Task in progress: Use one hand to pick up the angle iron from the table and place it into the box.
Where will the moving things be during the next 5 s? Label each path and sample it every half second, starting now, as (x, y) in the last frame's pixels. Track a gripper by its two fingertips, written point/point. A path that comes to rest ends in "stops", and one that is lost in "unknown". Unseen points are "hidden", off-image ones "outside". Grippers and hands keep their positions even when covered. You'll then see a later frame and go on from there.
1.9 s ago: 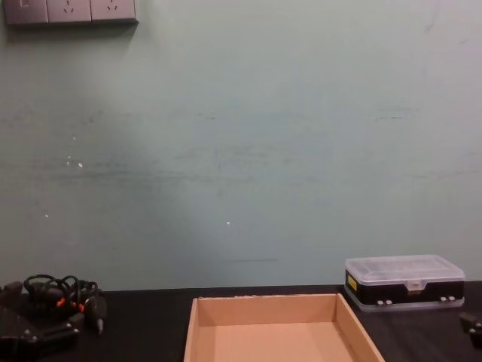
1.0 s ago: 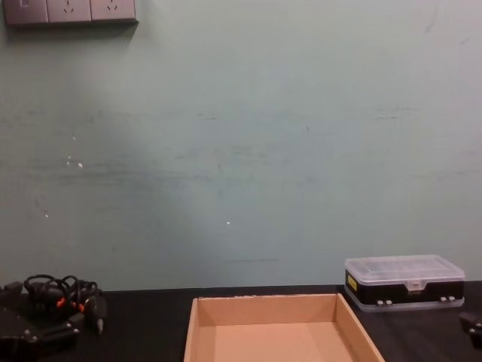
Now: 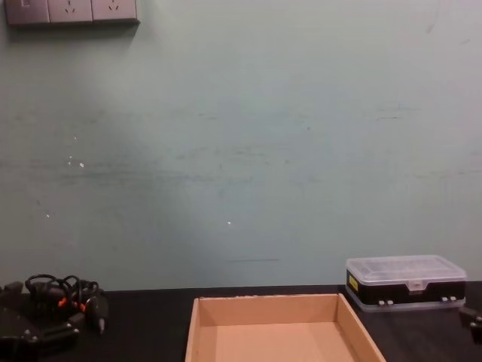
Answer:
silver angle bracket: hidden hidden hidden hidden hidden hidden hidden hidden (407, 338) (365, 322) (324, 316)
robot's right gripper: (466, 317)/outside outside outside outside outside outside outside outside (446, 340)/(448, 333) (373, 301)/(376, 296) (321, 293)/(324, 290)

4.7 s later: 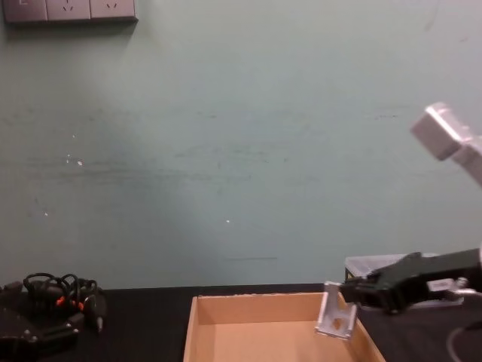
silver angle bracket: (337, 311) (316, 319) (304, 328) (305, 337) stops
robot's right gripper: (347, 294)/(350, 290) (313, 300)/(317, 296) (308, 308)/(312, 305) (300, 313)/(315, 299) (295, 317)/(326, 290) (322, 337)/(357, 302) outside/(382, 351) outside outside outside outside

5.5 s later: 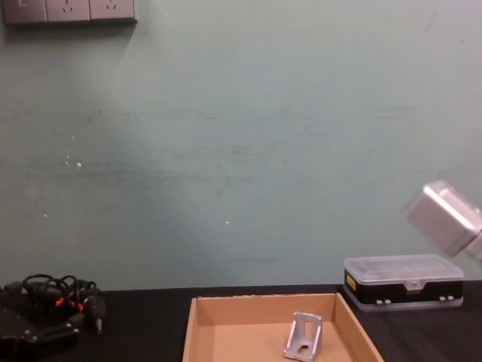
silver angle bracket: hidden (337, 336) (338, 333) (330, 345) (326, 349) (322, 352) stops
robot's right gripper: outside (312, 323)/(333, 308) (313, 320)/(335, 308) (306, 334)/(328, 323) (303, 339)/(328, 326) (294, 343)/(338, 321) (290, 336)/(336, 312) (308, 341)/(347, 304) outside outside outside

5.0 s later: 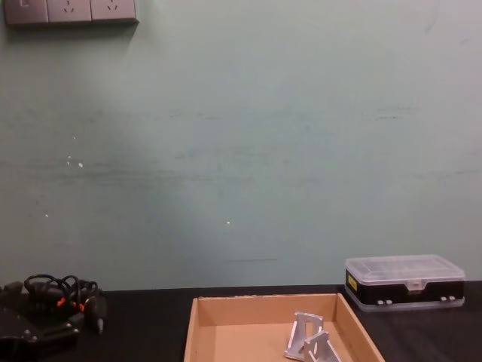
silver angle bracket: hidden hidden hidden hidden hidden hidden (266, 320) (258, 321) (252, 330) (251, 336) (253, 354)
robot's right gripper: outside outside outside outside outside outside (280, 343)/(286, 315) (255, 328)/(270, 311) (248, 341)/(263, 324) (245, 343)/(262, 324) (240, 349)/(268, 318)

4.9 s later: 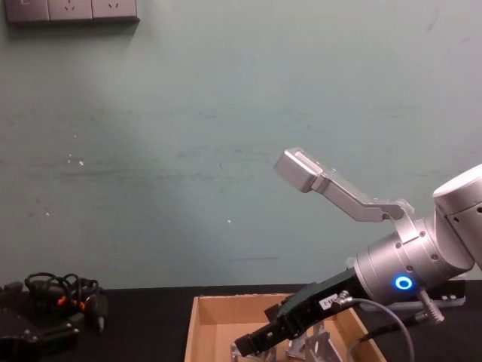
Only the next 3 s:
robot's right gripper: (241, 348)/(267, 318) (245, 327)/(274, 297) (314, 290)/(348, 259) (369, 300)/(414, 272) (379, 310)/(432, 284) stops

